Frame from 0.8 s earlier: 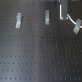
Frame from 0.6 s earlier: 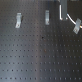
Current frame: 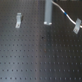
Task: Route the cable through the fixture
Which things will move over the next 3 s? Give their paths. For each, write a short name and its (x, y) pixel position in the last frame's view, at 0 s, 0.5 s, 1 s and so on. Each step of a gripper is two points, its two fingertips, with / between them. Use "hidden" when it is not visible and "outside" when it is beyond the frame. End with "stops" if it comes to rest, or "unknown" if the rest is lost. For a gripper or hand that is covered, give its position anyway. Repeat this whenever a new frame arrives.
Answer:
white cable with colored tape: (65, 13) (62, 12) (59, 12) (59, 12) (59, 12) stops
robot gripper: (51, 3)/(52, 2) (46, 6)/(48, 5) (44, 9)/(45, 8) (44, 9)/(45, 8) (44, 9)/(45, 9) (43, 10)/(45, 9) (43, 10)/(45, 9)

